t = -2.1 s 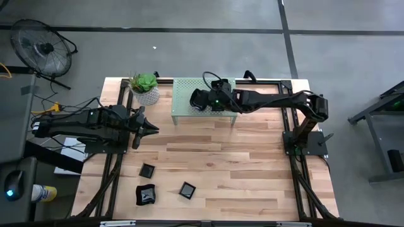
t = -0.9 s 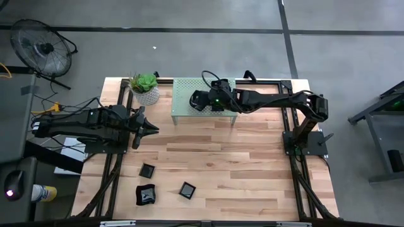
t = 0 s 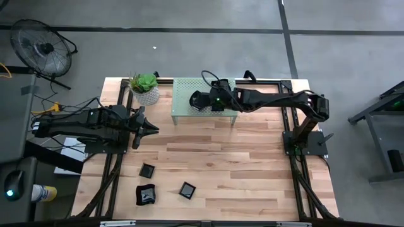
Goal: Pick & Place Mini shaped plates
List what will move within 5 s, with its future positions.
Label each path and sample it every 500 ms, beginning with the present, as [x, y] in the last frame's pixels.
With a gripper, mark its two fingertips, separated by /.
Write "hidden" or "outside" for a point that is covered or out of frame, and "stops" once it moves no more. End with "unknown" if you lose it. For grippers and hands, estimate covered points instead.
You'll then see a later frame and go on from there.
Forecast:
robot's right gripper: [203, 98]/[208, 98] [205, 95]/[210, 94] [201, 119]/[205, 115] [199, 154]/[202, 148] [197, 177]/[199, 170] [193, 187]/[194, 180] [193, 190]/[194, 183] [191, 189]/[193, 182] stops

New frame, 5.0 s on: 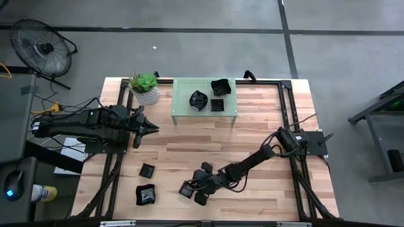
square black mini plate: [187, 190] [186, 184] [185, 178] [186, 169] [205, 134] [214, 113] [216, 106] stops
robot's right gripper: [190, 187]/[190, 184] [190, 186]/[190, 185] [188, 183]/[188, 183] [187, 166]/[187, 166] [208, 132]/[208, 132] [219, 109]/[219, 109] [223, 103]/[223, 103] [222, 103]/[223, 103] stops

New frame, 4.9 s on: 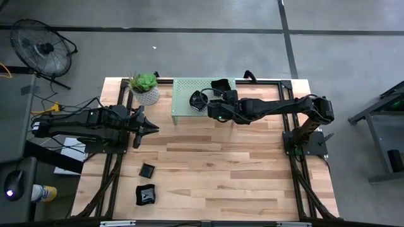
robot's left gripper: [158, 128]/[158, 130] [158, 128]/[158, 130] [158, 128]/[158, 130] [156, 143]/[156, 145] [148, 156]/[149, 158] [140, 165]/[141, 166] [141, 163]/[142, 164] [140, 164]/[145, 168] [140, 165]/[145, 168] [141, 166]/[144, 167] [142, 167]/[142, 167]
robot's right gripper: [221, 102]/[223, 101] [220, 103]/[224, 102] [224, 109]/[228, 107] [232, 130]/[235, 127] [231, 145]/[234, 142] [228, 150]/[231, 147] [227, 153]/[229, 149] stops

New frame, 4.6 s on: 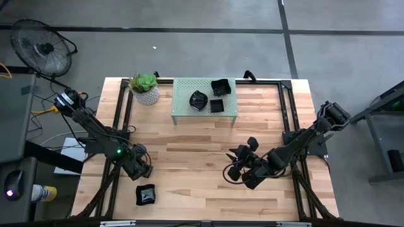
square black mini plate: [145, 170] [150, 168] [155, 165] [162, 159] [171, 151] [176, 146] stops
robot's left gripper: [142, 166]/[143, 167] [143, 166]/[143, 166] [152, 162]/[152, 162] [158, 154]/[158, 154] [167, 148]/[167, 148] [171, 144]/[171, 144] stops
robot's right gripper: [226, 153]/[229, 149] [226, 153]/[229, 149] [225, 154]/[228, 150] [215, 155]/[218, 152] [204, 156]/[207, 153] [195, 156]/[198, 153] [187, 151]/[190, 148] [182, 148]/[186, 144] [181, 146]/[185, 142] stops

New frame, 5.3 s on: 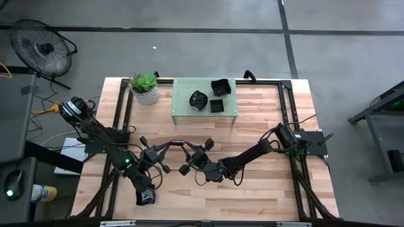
square black mini plate: [177, 143] [177, 143] [177, 144] [177, 144] [177, 144] [176, 144] [176, 144] [177, 143] [185, 134] [204, 120] [222, 101]
robot's left gripper: [172, 142]/[172, 142] [171, 142]/[171, 142] [171, 142]/[171, 142] [172, 143]/[172, 143] [172, 144]/[173, 144] [172, 143]/[174, 147] [171, 141]/[175, 147] [168, 141]/[174, 149] [161, 136]/[166, 144] [155, 131]/[160, 138] [155, 130]/[160, 138]
robot's right gripper: [182, 145]/[185, 142] [182, 145]/[185, 142] [183, 144]/[183, 144] [183, 145]/[183, 145] [183, 145]/[183, 145] [183, 145]/[183, 145] [183, 145]/[183, 145] [184, 144]/[184, 144] [192, 136]/[192, 136] [211, 121]/[211, 121] [228, 101]/[228, 101]

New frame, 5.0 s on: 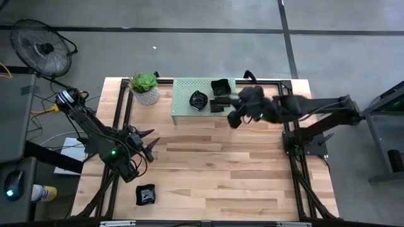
square black mini plate: [222, 101] [222, 92] [219, 104] [218, 103] stops
robot's right gripper: [228, 101]/[228, 101] [238, 91]/[238, 91] [228, 101]/[228, 101] [221, 101]/[221, 101] [221, 103]/[221, 103] [219, 97]/[219, 97] [220, 98]/[220, 98] [220, 98]/[220, 98] [222, 99]/[222, 99] [220, 99]/[223, 99] [225, 99]/[227, 98]

